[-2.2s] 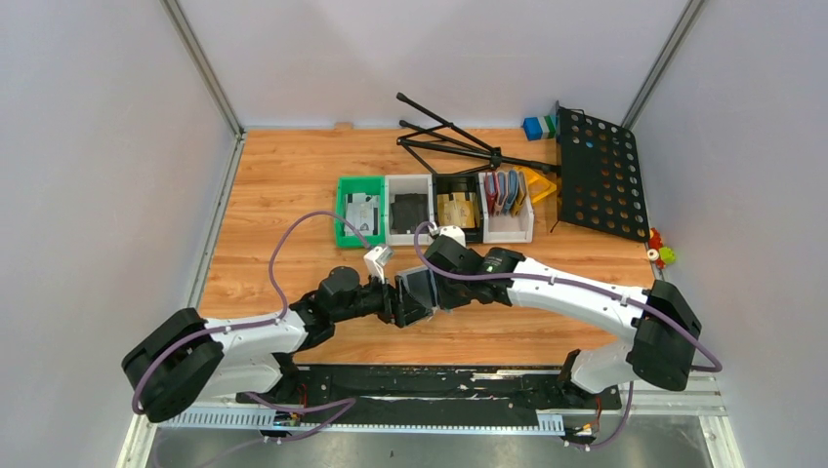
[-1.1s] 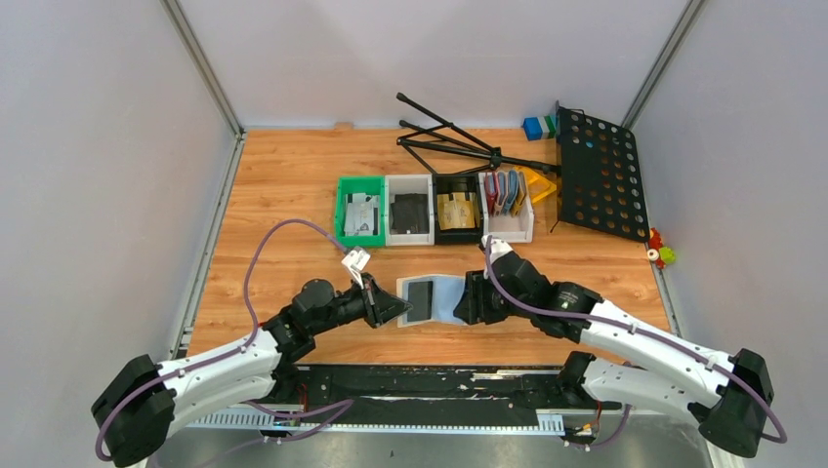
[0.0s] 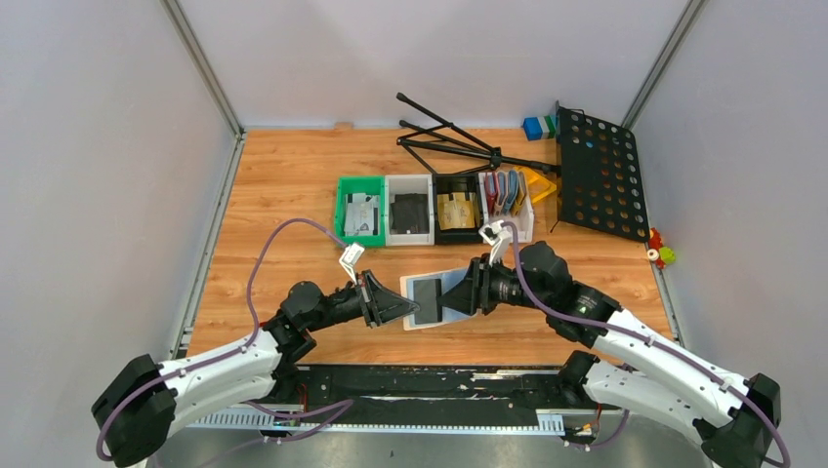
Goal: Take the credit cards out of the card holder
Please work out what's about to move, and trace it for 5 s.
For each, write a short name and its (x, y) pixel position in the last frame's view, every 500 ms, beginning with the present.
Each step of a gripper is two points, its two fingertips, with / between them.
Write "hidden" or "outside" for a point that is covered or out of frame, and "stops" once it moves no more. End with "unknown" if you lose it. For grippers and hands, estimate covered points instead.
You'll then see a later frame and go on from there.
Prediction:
beige card holder: (437, 299) (444, 300) (442, 298) (429, 293) (409, 293) (399, 300) (392, 305) (394, 302) (397, 297) (405, 290) (416, 283)
black credit card: (427, 301) (430, 301) (435, 299) (444, 293) (449, 275) (435, 235) (420, 209) (412, 212) stops
robot's left gripper: (419, 306)/(419, 306) (421, 306)/(421, 306) (423, 305)/(423, 305) (410, 296)/(410, 296) (392, 299)/(392, 299) (373, 311)/(373, 311) (372, 309)/(372, 309) (372, 309)/(372, 309) (378, 306)/(378, 306) (393, 287)/(393, 287) (399, 282)/(399, 282)
robot's right gripper: (440, 300)/(445, 298) (441, 301)/(441, 301) (437, 302)/(437, 302) (445, 295)/(445, 295) (462, 284)/(462, 284) (443, 240)/(443, 240) (413, 207)/(413, 207) (411, 210)/(419, 210) (425, 233)/(449, 229) (448, 281)/(470, 276) (456, 286)/(475, 284)

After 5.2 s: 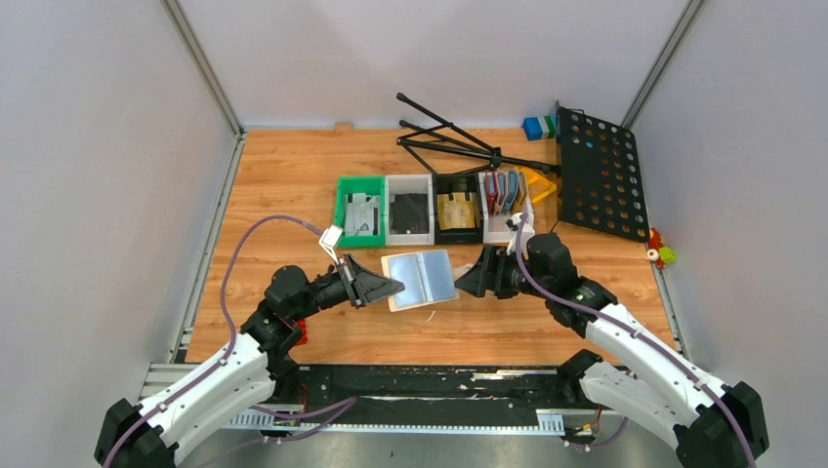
beige card holder: (420, 279) (420, 279) (419, 279) (417, 283) (405, 291) stops
robot's left gripper: (402, 283)/(402, 283) (403, 283)/(403, 283) (404, 283)/(404, 283) (402, 286)/(402, 286) (389, 303)/(389, 303) (380, 296)/(397, 297) (404, 304)/(415, 303) (403, 303)/(404, 302) (395, 303)/(395, 303) (396, 301)/(396, 301) (327, 259)/(362, 261)
robot's right gripper: (457, 283)/(476, 282) (452, 285)/(471, 284) (436, 290)/(453, 286) (445, 279)/(467, 275) (466, 283)/(490, 281) (457, 292)/(480, 290) (455, 294)/(477, 292) (459, 295)/(464, 294) (442, 293)/(443, 293) (444, 285)/(444, 285) (513, 237)/(552, 242)

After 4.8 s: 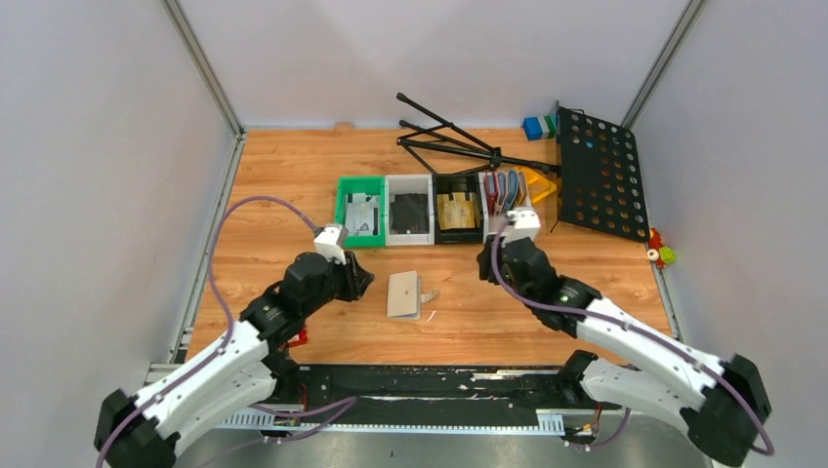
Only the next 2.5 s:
robot's left gripper: (364, 275)/(374, 276) (303, 248)/(342, 249) (265, 254)/(303, 248) (275, 244)/(309, 241) (280, 231)/(315, 229) (284, 229)/(320, 230)
robot's right gripper: (480, 256)/(495, 255) (527, 231)/(569, 235) (544, 238)/(582, 240) (541, 231)/(577, 232) stops

